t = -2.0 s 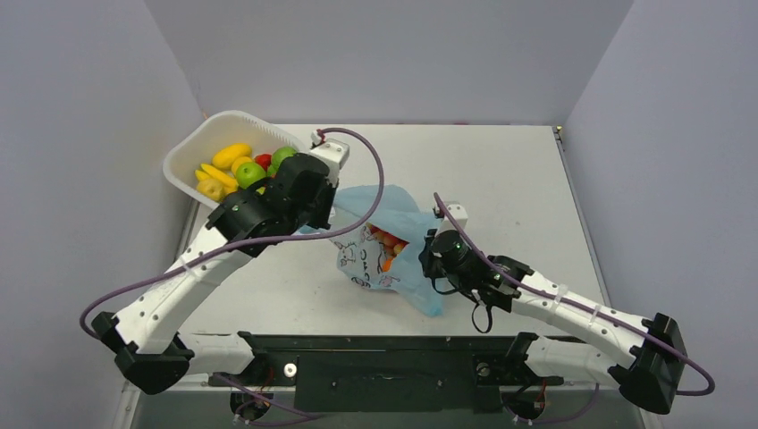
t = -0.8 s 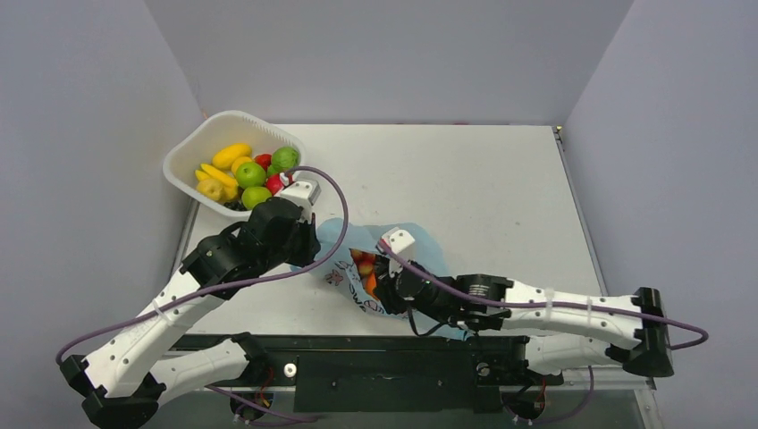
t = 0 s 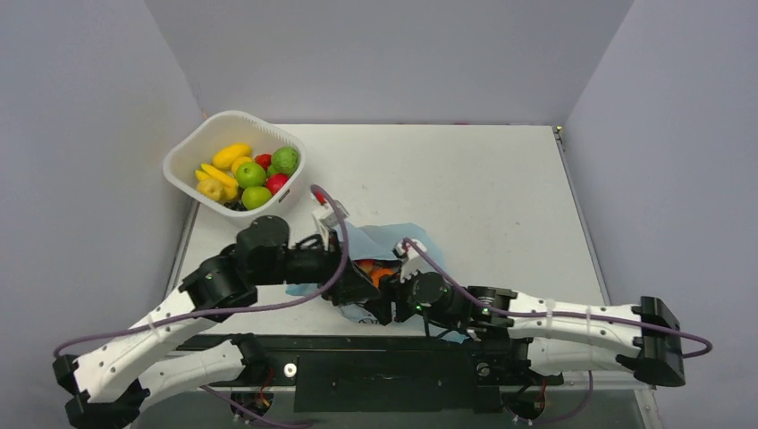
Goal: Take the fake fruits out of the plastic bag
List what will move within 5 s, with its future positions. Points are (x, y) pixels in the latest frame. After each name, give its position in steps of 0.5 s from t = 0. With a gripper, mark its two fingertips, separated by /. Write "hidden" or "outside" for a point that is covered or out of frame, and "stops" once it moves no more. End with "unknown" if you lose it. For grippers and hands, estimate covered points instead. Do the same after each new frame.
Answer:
robot's left gripper: (373, 281)/(381, 291) (409, 305)/(422, 317) (403, 301)/(417, 310) (374, 289)/(389, 295) (369, 285)/(384, 290) (376, 280)/(391, 284) (383, 270)/(399, 275) (394, 261)/(410, 267) (385, 272)/(405, 280) (371, 277)/(402, 291) (371, 265)/(400, 278)
robot's right gripper: (366, 304)/(383, 294) (402, 291)/(420, 287) (408, 289)/(428, 286) (417, 288)/(442, 286) (404, 290)/(430, 286) (411, 296)/(414, 296) (418, 310)/(421, 310) stops

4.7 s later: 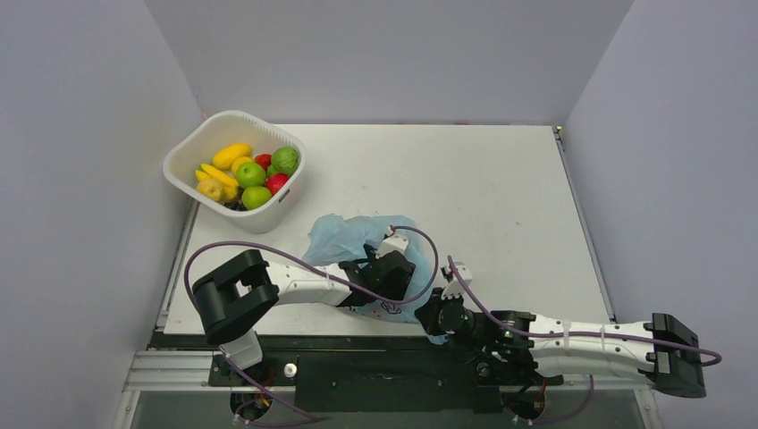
fake orange: hidden hidden (399, 257) (377, 230) (332, 179) (277, 151) (255, 151) (244, 152) (246, 143) stops
robot's left gripper: (370, 273)/(398, 286) (377, 261)/(402, 272) (388, 260)/(409, 270) (394, 266)/(408, 273) (366, 204)/(369, 207) (264, 161)/(278, 151) (231, 155)/(252, 146) (222, 152)/(255, 141) (350, 211)/(376, 223) (366, 294)/(385, 315) (358, 282)/(383, 295)
robot's right gripper: (416, 312)/(418, 312) (415, 313)/(418, 313) (418, 310)/(421, 310) (426, 295)/(428, 295) (427, 293)/(429, 293) (428, 291)/(430, 291) (425, 287)/(428, 287) (424, 287)/(427, 287) (413, 291)/(416, 291) (385, 322)/(388, 320) (385, 318)/(387, 317)

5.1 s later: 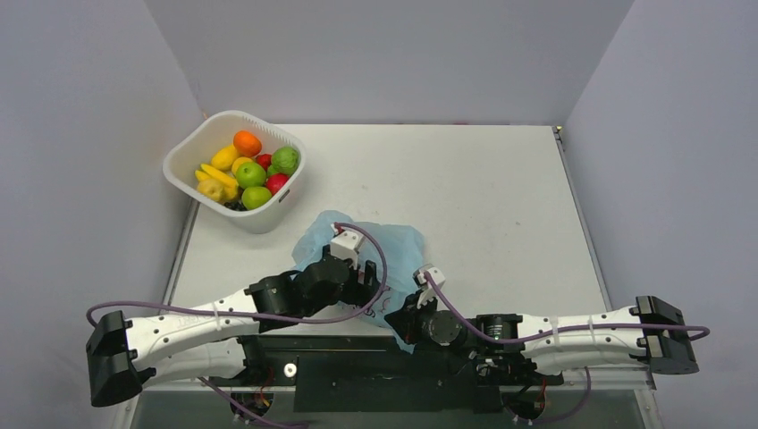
bunch of red-yellow fruit: hidden hidden hidden (360, 267) (361, 264) (365, 261) (370, 257) (376, 251) (382, 245) (353, 187) (339, 167)
robot's left gripper: (355, 273)/(380, 284) (357, 262)/(380, 270) (368, 262)/(388, 272) (331, 248)/(356, 261) (340, 248)/(359, 257) (351, 246)/(364, 252) (365, 250)/(376, 254) (374, 255)/(381, 259) (376, 231)/(382, 237) (339, 157)/(341, 158) (325, 140)/(326, 140)
robot's right gripper: (385, 317)/(387, 316) (385, 318)/(387, 316) (387, 317)/(389, 316) (387, 317)/(389, 316) (387, 317)/(389, 316) (387, 317)/(389, 316) (393, 314)/(396, 312) (400, 304)/(403, 303) (403, 302)/(406, 301) stops

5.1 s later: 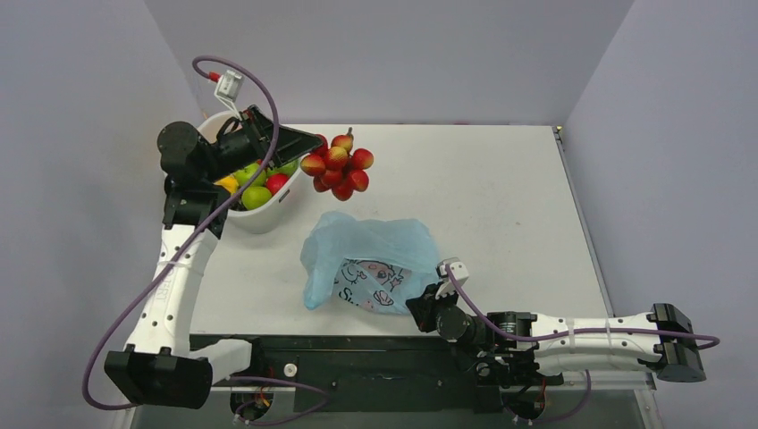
bunch of red-yellow fruit: (338, 166) (272, 155) (255, 155) (244, 154) (245, 160) stops
robot's left gripper: (320, 137)/(322, 138) (255, 135)/(264, 131) (235, 130)/(245, 125) (223, 131)/(241, 121) (246, 151)/(270, 142) (353, 222)/(371, 235) (386, 297)/(398, 319) (382, 279)/(399, 291) (373, 272)/(388, 279) (348, 287)/(366, 294) (374, 259)/(395, 266)
robot's right gripper: (407, 301)/(410, 300) (408, 300)/(411, 299) (407, 298)/(410, 298) (406, 296)/(408, 295) (404, 296)/(406, 296) (403, 296)/(405, 295) (403, 296)/(405, 295) (404, 295)/(406, 294) (399, 308)/(401, 307) (394, 315)/(397, 314) (401, 310)/(403, 309)

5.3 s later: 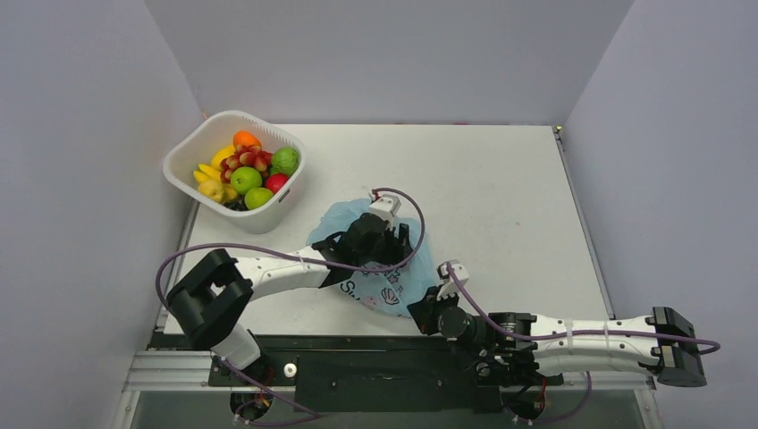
dark fake avocado: hidden hidden hidden (405, 251) (400, 266) (364, 251) (306, 208) (248, 165) (223, 159) (223, 175) (224, 191)
robot's left gripper: (389, 243)/(411, 250) (391, 238)/(415, 248) (394, 236)/(414, 244) (394, 236)/(414, 245) (392, 264)/(408, 273) (377, 265)/(388, 273) (310, 190)/(329, 195) (241, 159)/(263, 151) (194, 157)/(212, 143) (191, 175)/(210, 153) (209, 165)/(231, 148)

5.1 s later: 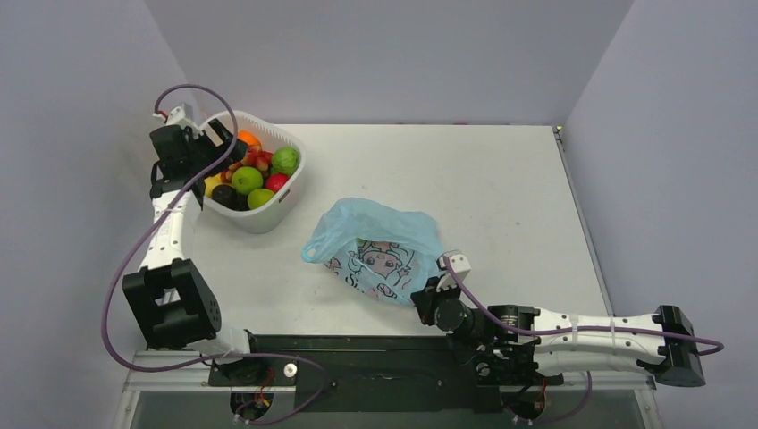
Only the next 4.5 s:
light blue plastic bag: (375, 250) (375, 250) (375, 250) (373, 247) (370, 248) (369, 254) (373, 264) (378, 273) stops
robot's left gripper: (221, 158)/(246, 145) (273, 153)/(304, 155) (293, 165)/(325, 174) (301, 214)/(326, 221) (319, 243)/(336, 249) (351, 266)/(368, 274) (355, 267)/(376, 271) (346, 278)/(367, 281) (348, 279)/(368, 282) (354, 277)/(370, 284)
robot's right gripper: (412, 294)/(415, 294) (413, 292)/(416, 292) (408, 294)/(411, 293) (392, 295)/(395, 294) (377, 298)/(380, 297) (368, 309)/(371, 307) (379, 320)/(390, 313) (397, 285)/(422, 275) (388, 285)/(413, 269) (383, 269)/(386, 267)

